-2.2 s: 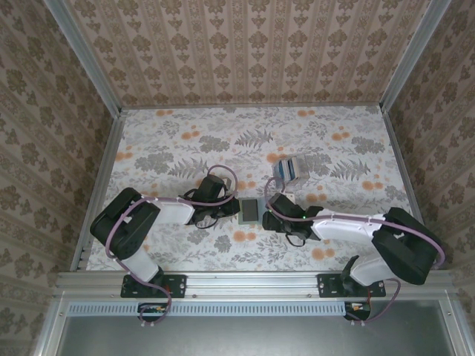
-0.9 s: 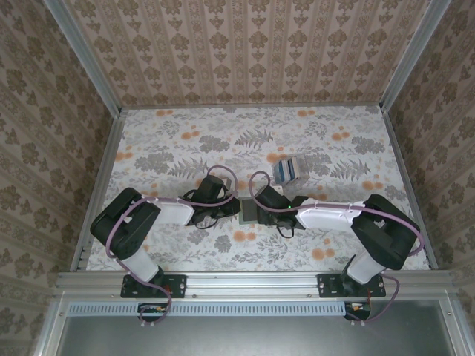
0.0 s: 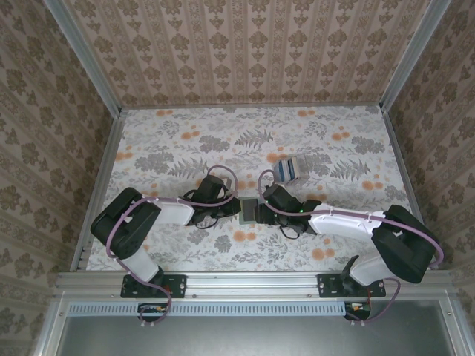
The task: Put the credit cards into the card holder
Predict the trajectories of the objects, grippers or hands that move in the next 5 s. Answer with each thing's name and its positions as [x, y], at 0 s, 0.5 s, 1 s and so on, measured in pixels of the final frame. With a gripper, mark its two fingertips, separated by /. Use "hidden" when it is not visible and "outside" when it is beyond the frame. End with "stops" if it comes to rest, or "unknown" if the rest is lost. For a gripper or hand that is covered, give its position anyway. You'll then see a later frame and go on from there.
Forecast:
robot's right gripper: [258, 212]/[271, 212] [267, 211]/[284, 211] [264, 213]/[280, 213] [264, 212]/[280, 212] [268, 212]/[283, 213] [269, 213]/[280, 213] [270, 213]/[280, 213] [271, 213]/[279, 212] [270, 211]/[282, 211] [271, 211]/[282, 210] [267, 210]/[277, 210]

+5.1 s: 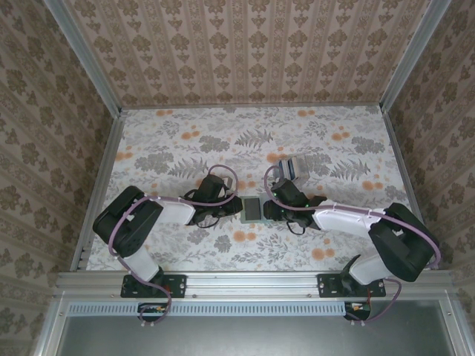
robot's right gripper: [267, 209]/[276, 209] [255, 211]/[263, 211] [248, 216]/[258, 215] [271, 202]/[285, 202] [290, 163]/[306, 164] [284, 162]/[299, 162] [286, 164]/[301, 165] [282, 165]/[293, 165] [285, 163]/[291, 163] [288, 162]/[292, 163] [288, 162]/[296, 163]

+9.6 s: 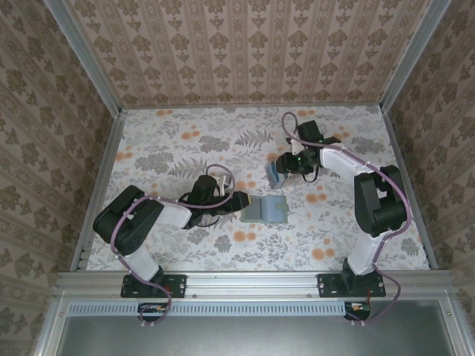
robot's right gripper: [279, 170]/[290, 170] [280, 167]/[290, 169] [285, 167]/[287, 167] [289, 167]/[289, 167] [292, 164]/[293, 164] [289, 167]/[292, 168] [291, 167]/[291, 167] [293, 166]/[294, 166] [297, 162]/[298, 162] [292, 169]/[294, 169] [292, 170]/[292, 170]

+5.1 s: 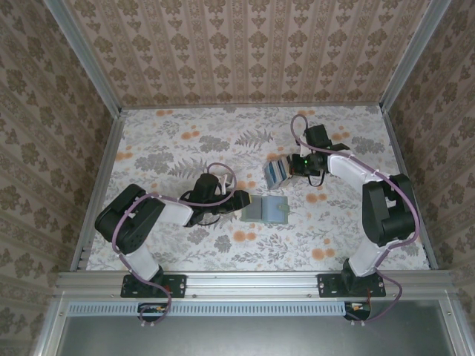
black credit card: [290, 166] [297, 171] [276, 207] [272, 208] [269, 210] [268, 210] [268, 209] [266, 208] [261, 208] [256, 209] [255, 210]
robot's right gripper: [292, 170]/[292, 170] [300, 174]/[301, 174] [281, 209]/[281, 209] [275, 212]/[275, 212] [273, 212]/[273, 212] [275, 212]/[276, 212] [274, 212]/[274, 213] [273, 211]/[273, 211] [268, 210]/[269, 211] [257, 213]/[257, 213] [258, 212]/[263, 215]

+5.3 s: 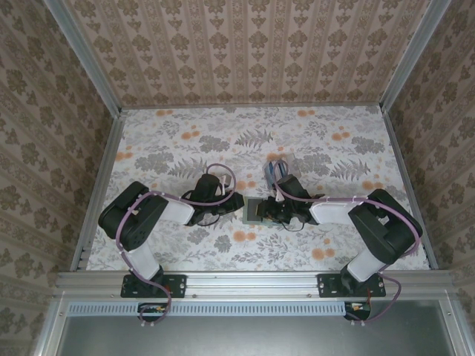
robot's right gripper: [257, 213]/[262, 216] [264, 208]/[274, 210] [273, 202]/[286, 202] [275, 213]/[286, 214] [267, 213]/[276, 214] [254, 213]/[262, 214] [274, 169]/[291, 170] [278, 166]/[296, 165] [273, 170]/[287, 170] [272, 170]/[283, 170] [277, 170]/[279, 170]

